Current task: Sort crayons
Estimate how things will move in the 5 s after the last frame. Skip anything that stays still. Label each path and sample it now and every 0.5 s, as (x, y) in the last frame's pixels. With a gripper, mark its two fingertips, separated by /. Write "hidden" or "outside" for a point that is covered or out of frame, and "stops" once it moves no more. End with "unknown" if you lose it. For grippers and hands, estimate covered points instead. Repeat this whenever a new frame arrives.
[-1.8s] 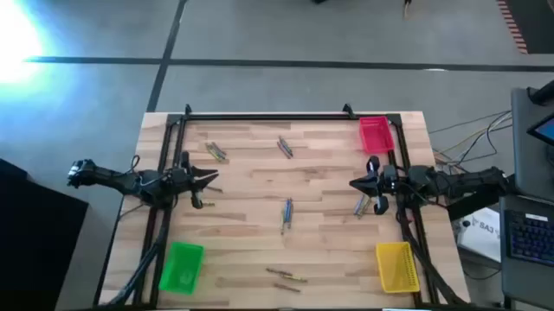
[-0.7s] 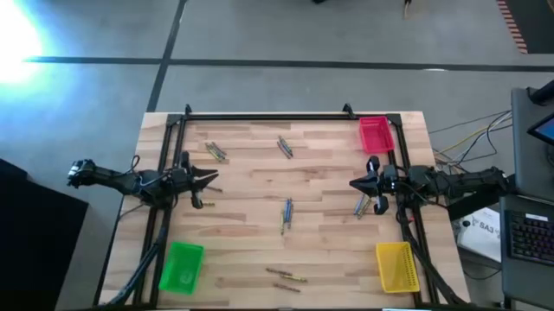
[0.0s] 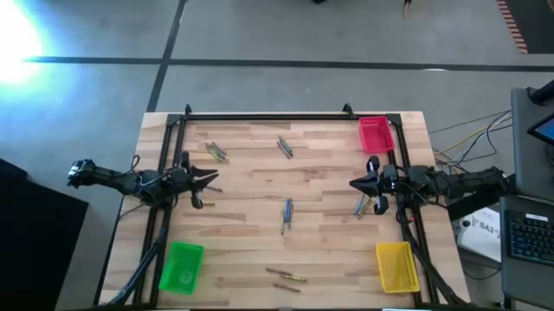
robot's left gripper: (218, 172)/(218, 174) (218, 172)/(218, 174) (218, 172)/(218, 174) (218, 172)/(218, 174) (218, 172)/(218, 174) (218, 172)/(218, 174) (217, 170)/(218, 172) (221, 176)/(221, 178) (226, 173)/(228, 179) (230, 174)/(233, 180) (233, 173)/(237, 180)
robot's right gripper: (345, 186)/(345, 186) (345, 186)/(345, 186) (345, 186)/(345, 186) (345, 185)/(345, 184) (345, 183)/(345, 183) (350, 164)/(350, 164) (347, 170)/(347, 169) (346, 172)/(347, 172) (346, 173)/(349, 171) (354, 192)/(358, 188) (362, 217)/(364, 212)

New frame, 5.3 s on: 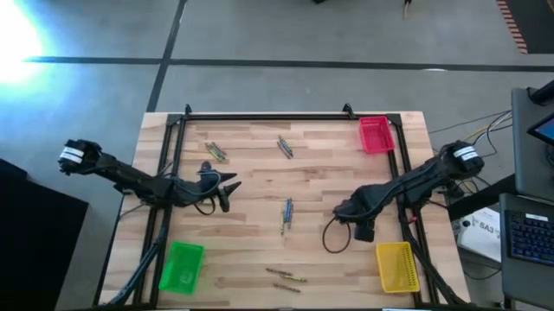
purple crayon: hidden hidden hidden hidden hidden hidden (341, 184) (334, 176) (329, 171) (326, 167) (325, 166)
robot's left gripper: (237, 175)/(241, 182) (245, 176)/(250, 184) (249, 178)/(253, 186) (248, 177)/(253, 184) (248, 175)/(252, 183) (244, 169)/(249, 176) (246, 170)/(251, 177) (252, 172)/(257, 179) (247, 174)/(251, 180) (244, 171)/(249, 177) (238, 168)/(243, 174)
robot's right gripper: (365, 223)/(365, 217) (364, 218)/(364, 212) (364, 213)/(364, 207) (367, 211)/(367, 207) (364, 212)/(364, 208) (359, 217)/(359, 214) (340, 217)/(341, 217) (340, 160)/(340, 160) (369, 131)/(370, 131) (369, 133)/(378, 132) (337, 134)/(347, 130)

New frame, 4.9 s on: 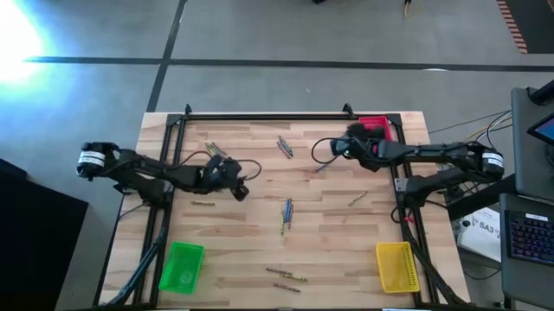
robot's left gripper: (240, 170)/(245, 176) (223, 159)/(229, 164) (270, 148)/(272, 155) (286, 149)/(286, 153) (274, 158)/(274, 161) (258, 154)/(260, 157) (254, 151)/(256, 154) stops
robot's right gripper: (343, 132)/(353, 129) (335, 135)/(345, 131) (330, 135)/(340, 131) (336, 137)/(345, 132) (334, 145)/(343, 139) (325, 157)/(332, 151) (318, 162)/(322, 156) (350, 188)/(353, 182) (362, 195)/(364, 188) (364, 201)/(365, 194) (358, 204)/(358, 197)

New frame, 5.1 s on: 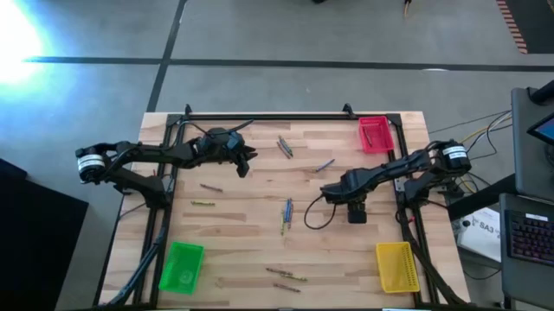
green crayon: hidden hidden (362, 201) hidden (290, 195) (275, 191) (268, 189) (261, 187) (261, 187) (232, 193) hidden
robot's left gripper: (255, 150)/(257, 154) (255, 150)/(257, 154) (256, 154)/(257, 157) (255, 170)/(257, 173) (252, 171)/(253, 175) (258, 176)/(258, 182) (260, 180)/(259, 192) (266, 188)/(265, 194) (269, 194)/(269, 195) (237, 196)/(237, 197) (184, 249)/(184, 249)
robot's right gripper: (355, 205)/(355, 198) (356, 206)/(355, 199) (349, 203)/(349, 203) (292, 198)/(292, 197) (299, 198)/(299, 197) (271, 188)/(271, 188) (262, 183)/(262, 183) (260, 183)/(260, 183) (260, 183)/(260, 183) (276, 166)/(278, 160) (282, 164)/(286, 157)

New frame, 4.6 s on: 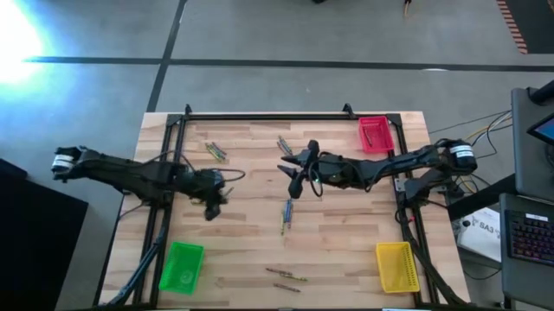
purple crayon: hidden hidden hidden hidden hidden hidden hidden (340, 184) (369, 212) (396, 242) (400, 257)
green crayon: (225, 194) hidden hidden hidden (193, 269) stops
robot's left gripper: (225, 202)/(225, 203) (176, 258)/(176, 258) (175, 256)/(180, 262) (206, 224)/(209, 232) (227, 198)/(231, 205) (233, 191)/(237, 198) (234, 196)/(238, 203) (235, 196)/(239, 203) (244, 199)/(247, 207) (256, 208)/(257, 218) (262, 205)/(262, 215)
robot's right gripper: (278, 164)/(281, 158) (283, 165)/(287, 158) (282, 170)/(286, 163) (286, 181)/(290, 177) (310, 171)/(312, 165) (320, 168)/(320, 164) (321, 172)/(321, 169) (331, 180)/(331, 180) (364, 203)/(364, 203) (396, 235)/(396, 234) (392, 250)/(393, 250)

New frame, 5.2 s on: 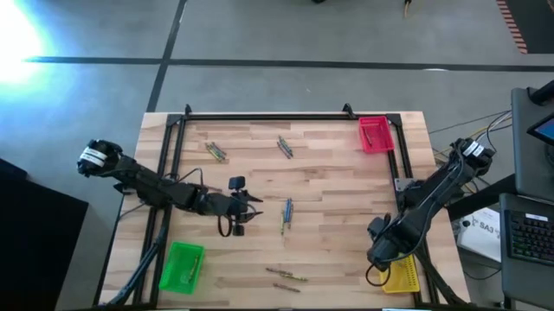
purple crayon: (286, 147) (286, 147) (286, 147) (286, 147) hidden hidden hidden hidden (295, 158) (295, 158) hidden
robot's left gripper: (263, 202)/(263, 211) (263, 201)/(264, 210) (256, 177)/(261, 184) (253, 172)/(258, 179) (251, 172)/(256, 179) (249, 173)/(254, 180) (249, 168)/(254, 175) (249, 170)/(253, 177) (250, 170)/(255, 177) (255, 168)/(259, 176) (257, 175)/(261, 182)
robot's right gripper: (391, 253)/(394, 250) (383, 255)/(389, 246) (336, 203)/(342, 195) (301, 171)/(307, 164) (287, 148)/(293, 142) (288, 149)/(293, 144) (293, 151)/(293, 151) (301, 160)/(301, 160) (308, 158)/(308, 158) (298, 160)/(302, 155) (300, 163)/(301, 161)

